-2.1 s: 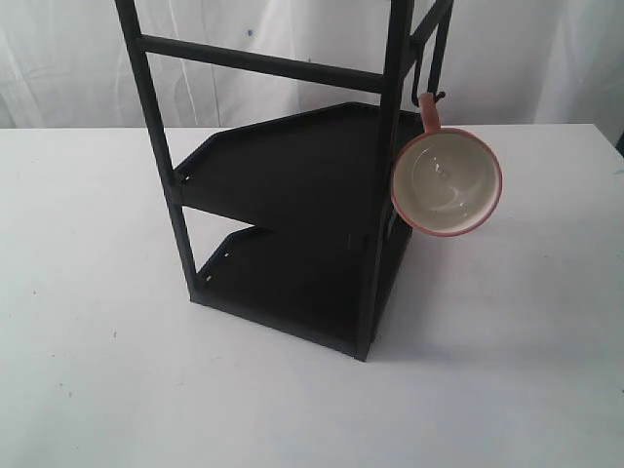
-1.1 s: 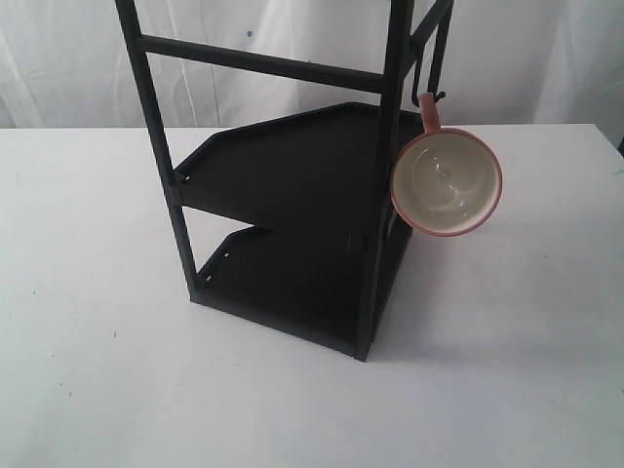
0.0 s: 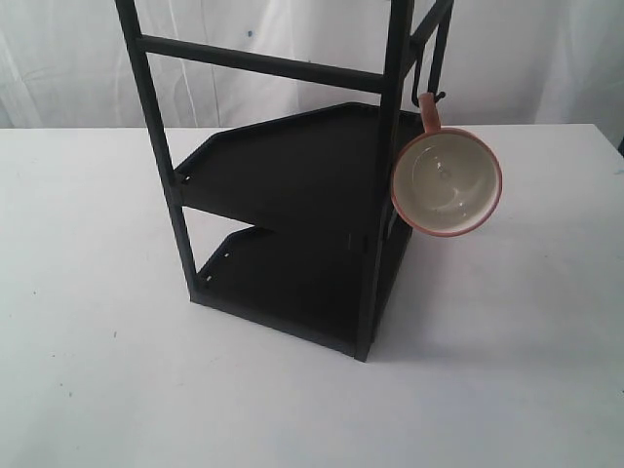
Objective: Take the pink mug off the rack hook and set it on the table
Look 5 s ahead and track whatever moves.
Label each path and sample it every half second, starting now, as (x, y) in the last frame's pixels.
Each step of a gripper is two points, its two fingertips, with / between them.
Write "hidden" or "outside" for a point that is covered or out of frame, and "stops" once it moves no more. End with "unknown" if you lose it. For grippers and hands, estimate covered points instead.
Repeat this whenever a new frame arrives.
robot's right gripper: outside (602, 319)/(602, 319) outside (576, 177)/(576, 177) (500, 100)/(500, 100) (461, 125)/(506, 117) (469, 156)/(512, 143) (463, 174)/(502, 164) (471, 173)/(502, 164) (477, 171)/(499, 165) (485, 170)/(491, 168)

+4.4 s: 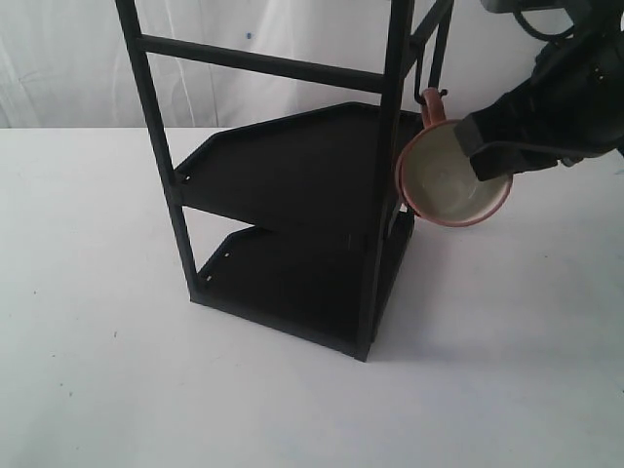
pink mug: (451, 170) (451, 172) (460, 175) (489, 174) (530, 191) (535, 214) (476, 296) (366, 377) (260, 417) (184, 353) (179, 331)
robot's right gripper: (472, 172)/(501, 164) (485, 170)/(491, 168) (500, 162)/(506, 161) (536, 167)/(542, 165) (620, 170)/outside (583, 204)/(590, 202) (512, 281)/(517, 278) (396, 413)/(397, 405) (319, 407)/(321, 399) (198, 291)/(202, 285) (213, 295)/(216, 290)

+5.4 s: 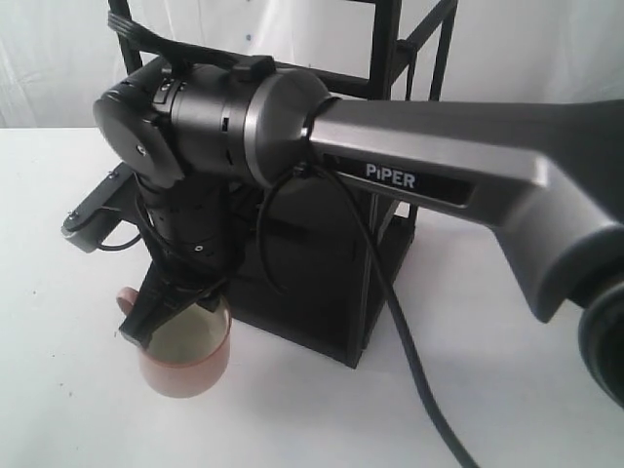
pink mug: (182, 344) (158, 340) (96, 421) (144, 371) (153, 363) (176, 360) (174, 354) stops
robot's right gripper: (208, 307)/(212, 302) (185, 303)/(189, 298) (123, 369)/(126, 363) (173, 332)/(177, 328) (185, 323)/(189, 318) (195, 315)/(206, 302) (185, 296)/(198, 284) (107, 298)/(110, 296) (399, 348)/(399, 347) outside outside

